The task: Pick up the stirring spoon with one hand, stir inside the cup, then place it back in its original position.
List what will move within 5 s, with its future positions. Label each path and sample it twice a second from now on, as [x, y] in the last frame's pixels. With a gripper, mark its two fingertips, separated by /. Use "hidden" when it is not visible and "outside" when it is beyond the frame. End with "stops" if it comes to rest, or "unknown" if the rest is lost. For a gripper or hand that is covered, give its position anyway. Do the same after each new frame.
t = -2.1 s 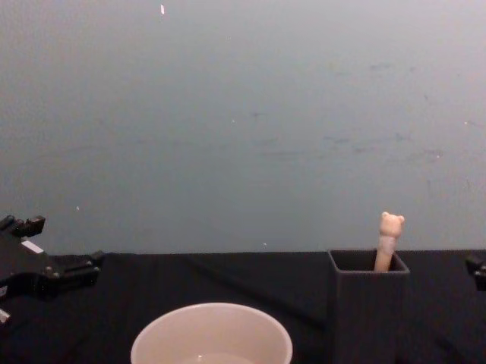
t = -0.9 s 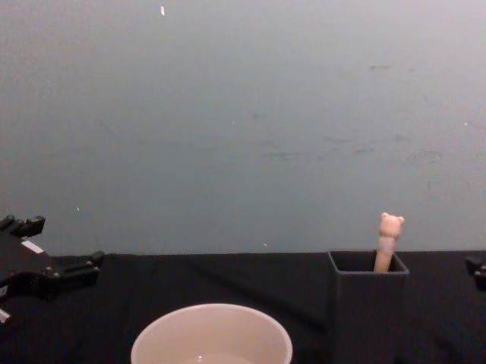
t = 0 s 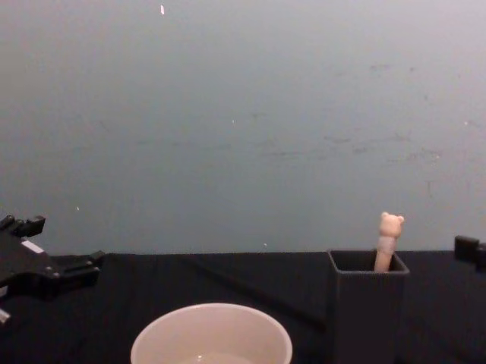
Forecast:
spoon with bear-shaped handle: [377, 290] [377, 290] [377, 290] [377, 290] [377, 290] [378, 290] [379, 290] [382, 289] [385, 289] [381, 288] [370, 276]
robot's right gripper: [463, 246]/outside [409, 245]/[454, 224] [373, 244]/[419, 226] [365, 239]/[411, 223] [362, 239]/[408, 224] [362, 239]/[408, 224] [369, 236]/[399, 226] [381, 233]/[392, 229] [381, 233]/[392, 229] [378, 233]/[389, 231] [371, 219]/[381, 219]

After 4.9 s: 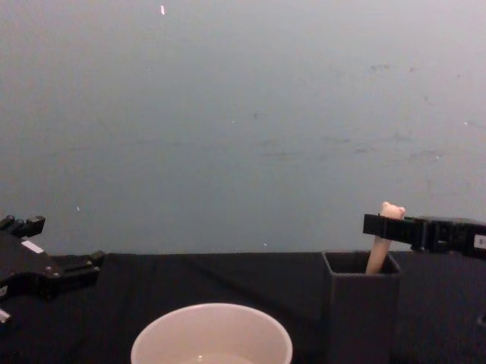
spoon with bear-shaped handle: [370, 283] [371, 249] [352, 224] [332, 200] [312, 175] [283, 222] [254, 268] [225, 315] [210, 310] [232, 295] [257, 307]
robot's right gripper: [371, 224]/[382, 223] [376, 182]/[387, 182] [393, 123]/[403, 125] [380, 85]/[390, 87] [323, 105]/[333, 108] [270, 175]/[281, 173] [245, 225]/[257, 220] [211, 252]/[223, 245] [194, 253]/[207, 246] [217, 233]/[229, 228] [253, 247]/[264, 240]

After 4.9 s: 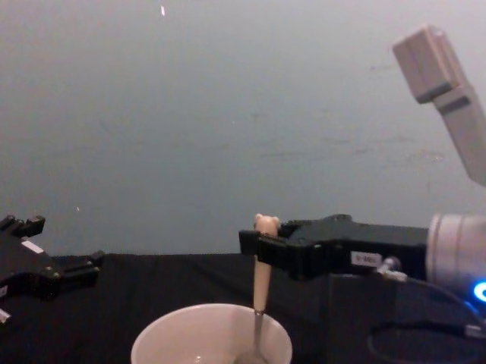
spoon with bear-shaped handle: [260, 300] [248, 335] [202, 335] [225, 314] [248, 292] [235, 310] [213, 313] [198, 302] [211, 308] [224, 314] [230, 313]
robot's right gripper: [248, 240]/[259, 234] [244, 275]/[255, 267] [186, 272]/[199, 263] [193, 246]/[206, 240] [234, 232]/[245, 226] [233, 258]/[245, 250] [190, 249]/[203, 241] [186, 231]/[199, 225] [222, 222]/[234, 216] [233, 240]/[244, 232] [196, 256]/[209, 246]

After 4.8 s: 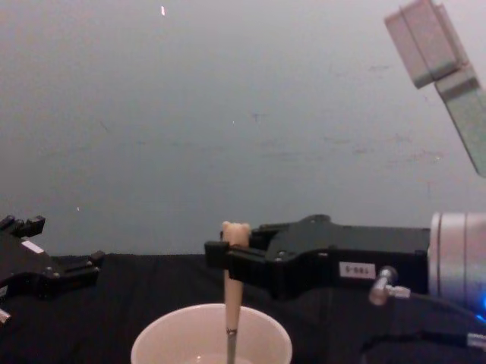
spoon with bear-shaped handle: [232, 318] [227, 307] [222, 296] [243, 296] [244, 301] [240, 285] [249, 244] [273, 200] [315, 169] [349, 169] [374, 184]
robot's right gripper: [212, 253]/[224, 244] [181, 257]/[194, 248] [199, 238]/[212, 231] [229, 237]/[240, 230] [230, 235]/[242, 228] [226, 221]/[238, 214] [238, 177]/[250, 173] [268, 124]/[280, 122] [316, 99]/[328, 99] [364, 86]/[375, 87] [375, 114]/[386, 113]

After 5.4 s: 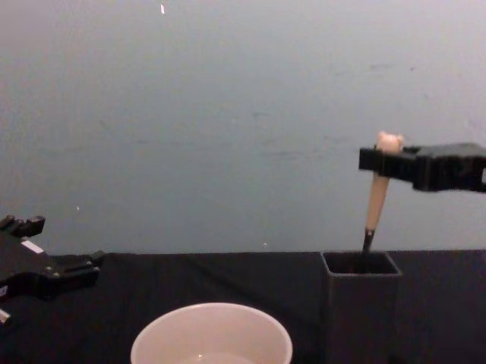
spoon with bear-shaped handle: [371, 224] [371, 266] [372, 279] [374, 286] [374, 288] stops
robot's right gripper: [367, 157]/[378, 154] [363, 205]/[374, 202] [364, 221]/[375, 217] [364, 229]/[375, 226] [364, 229]/[375, 226] [358, 229]/[378, 223] [346, 232]/[388, 219] [390, 145]/[448, 138] [426, 239]/outside [431, 284]/outside [430, 281]/outside

